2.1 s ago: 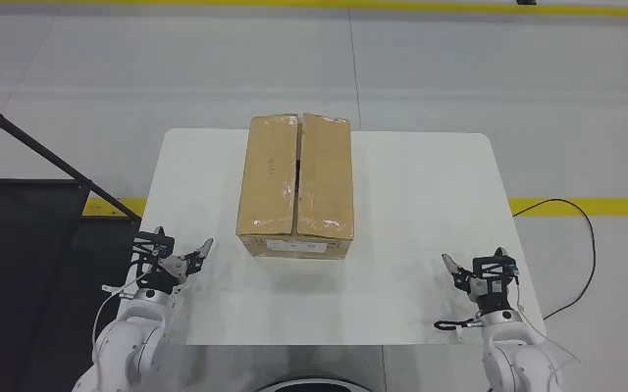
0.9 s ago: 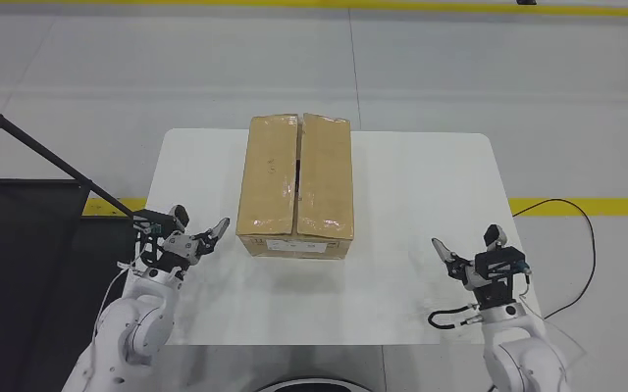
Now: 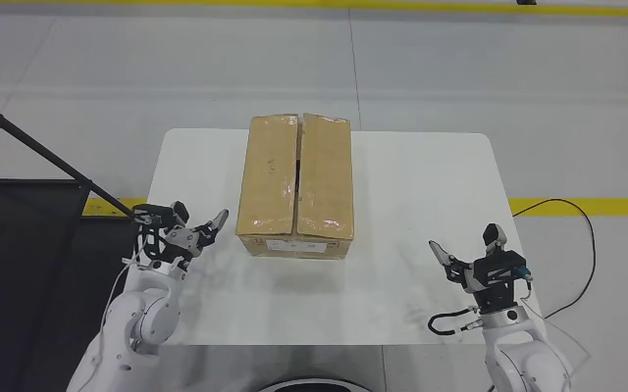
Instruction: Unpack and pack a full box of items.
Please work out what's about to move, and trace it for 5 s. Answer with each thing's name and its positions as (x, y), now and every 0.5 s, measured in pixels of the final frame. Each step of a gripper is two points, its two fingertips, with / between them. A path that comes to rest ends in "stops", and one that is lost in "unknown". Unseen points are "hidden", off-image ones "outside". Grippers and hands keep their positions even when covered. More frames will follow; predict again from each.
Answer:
brown cardboard box: (297, 187) (297, 187) (303, 187) (313, 187) (324, 187) (325, 187) (328, 186) (330, 186) (331, 186) (330, 184) (328, 181)
robot's left gripper: (174, 205)/(228, 212) (188, 202)/(241, 213) (204, 202)/(256, 217) (224, 203)/(274, 223) (250, 205)/(298, 232) (247, 208)/(291, 242) (261, 211)/(304, 246) (268, 213)/(312, 249) (191, 202)/(239, 217) (176, 203)/(223, 214) (174, 197)/(222, 204)
robot's right gripper: (426, 243)/(493, 224) (426, 243)/(493, 224) (426, 243)/(493, 224) (426, 243)/(493, 224) (426, 243)/(493, 224) (426, 243)/(493, 224) (426, 243)/(493, 224) (426, 243)/(493, 224) (413, 233)/(476, 215) (398, 205)/(458, 193) (401, 189)/(461, 183)

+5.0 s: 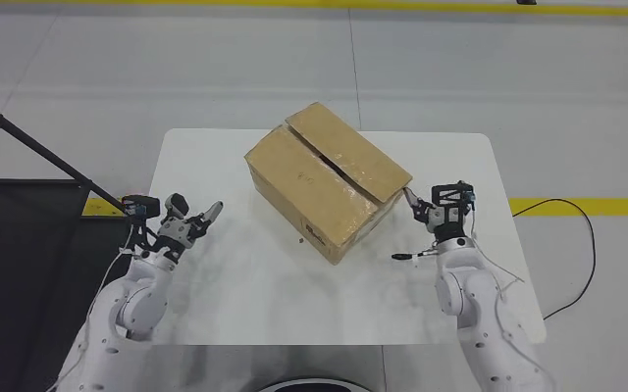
brown cardboard box: (328, 181) (328, 181) (329, 181) (335, 188) (341, 195) (345, 200) (353, 204) stops
robot's left gripper: (174, 197)/(222, 204) (172, 149)/(224, 154) (217, 135)/(263, 154) (227, 144)/(271, 170) (230, 162)/(273, 191) (234, 179)/(277, 210) (250, 189)/(291, 227) (223, 178)/(270, 205) (239, 151)/(286, 179) (229, 140)/(280, 163) (193, 152)/(250, 167)
robot's right gripper: (401, 189)/(461, 183) (440, 201)/(506, 200) (466, 218)/(539, 217) (455, 216)/(527, 210) (452, 216)/(523, 210) (448, 213)/(519, 206) (447, 212)/(518, 205) (451, 213)/(521, 208) (464, 215)/(535, 212) (463, 213)/(534, 209) (455, 209)/(526, 203)

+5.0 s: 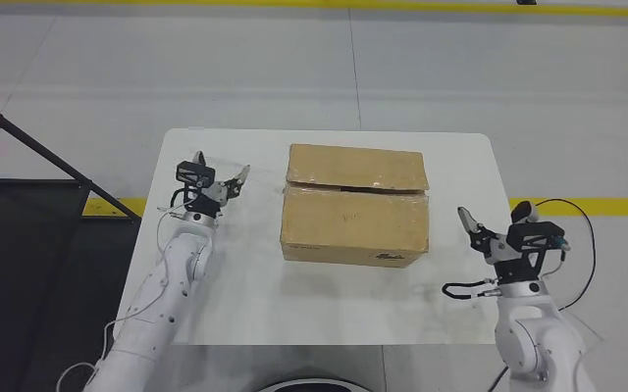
robot's left gripper: (193, 152)/(250, 167) (194, 178)/(250, 191) (198, 180)/(251, 193) (200, 186)/(254, 204) (196, 196)/(250, 223) (189, 197)/(243, 223) (193, 192)/(233, 214) (200, 192)/(236, 216) (213, 193)/(250, 222) (247, 211)/(282, 255) (252, 217)/(285, 263)
robot's right gripper: (455, 209)/(526, 203) (452, 210)/(523, 202) (455, 212)/(525, 205) (438, 215)/(506, 200) (429, 213)/(474, 190) (424, 214)/(468, 191) (419, 204)/(435, 194) (435, 203)/(426, 194) (449, 245)/(415, 218) (399, 299)/(395, 249) (427, 246)/(409, 221)

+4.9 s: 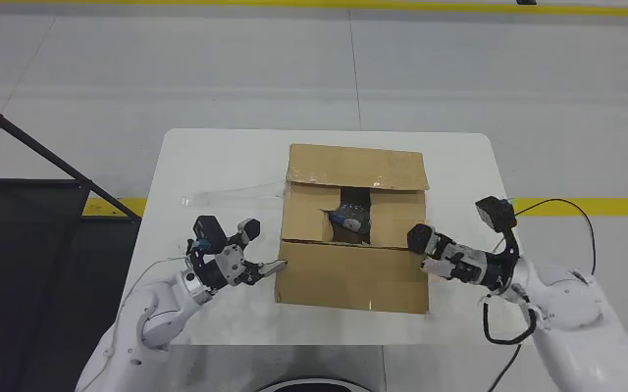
robot's left gripper: (252, 218)/(285, 265) (251, 217)/(285, 263) (252, 216)/(285, 263) (251, 214)/(285, 261) (253, 214)/(287, 261) (255, 216)/(289, 262) (242, 208)/(279, 252) (232, 206)/(273, 235) (241, 207)/(282, 238) (247, 210)/(287, 242) (229, 206)/(270, 235)
robot's right gripper: (422, 267)/(408, 233) (428, 232)/(410, 215) (400, 200)/(392, 212) (394, 161)/(387, 186) (396, 101)/(398, 135) (391, 89)/(402, 126) (388, 88)/(394, 124) (353, 157)/(367, 175) (343, 180)/(360, 196) (328, 177)/(343, 196) (321, 160)/(331, 187)

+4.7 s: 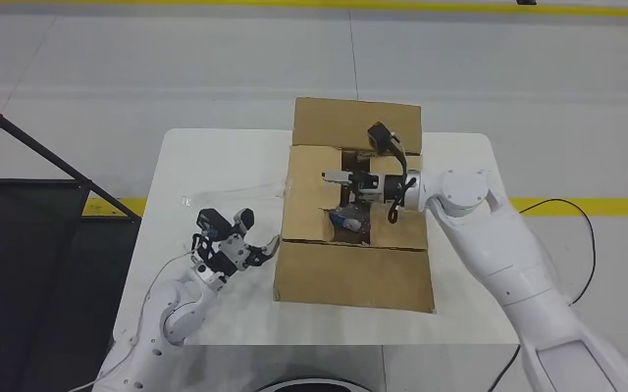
robot's left gripper: (245, 209)/(286, 241) (222, 206)/(263, 235) (195, 210)/(236, 233) (178, 216)/(219, 234) (176, 218)/(217, 236) (171, 212)/(212, 232) (164, 199)/(203, 221) (199, 163)/(236, 205) (311, 152)/(355, 186) (319, 161)/(362, 194) (357, 204)/(399, 216)
robot's right gripper: (323, 173)/(337, 194) (318, 152)/(325, 180) (271, 145)/(292, 167) (242, 154)/(271, 172) (235, 159)/(267, 177) (237, 163)/(265, 174) (280, 167)/(297, 172) (391, 210)/(383, 185) (479, 220)/(459, 198) stops

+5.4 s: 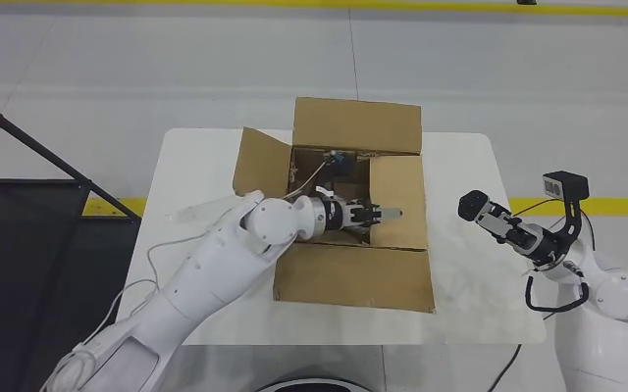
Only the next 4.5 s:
robot's left gripper: (361, 210)/(402, 212) (372, 211)/(410, 211) (379, 201)/(417, 202) (410, 187)/(456, 195) (439, 191)/(488, 200) (443, 203)/(494, 210) (450, 193)/(500, 199) (411, 143)/(456, 150) (282, 149)/(310, 159) (241, 165)/(255, 182)
robot's right gripper: (481, 219)/(462, 198) (481, 219)/(462, 198) (499, 214)/(477, 194) (549, 216)/(518, 198) (583, 220)/(546, 205) (582, 220)/(546, 205) (582, 219)/(547, 204) (530, 192)/(533, 162) (405, 203)/(438, 153) (363, 221)/(397, 169)

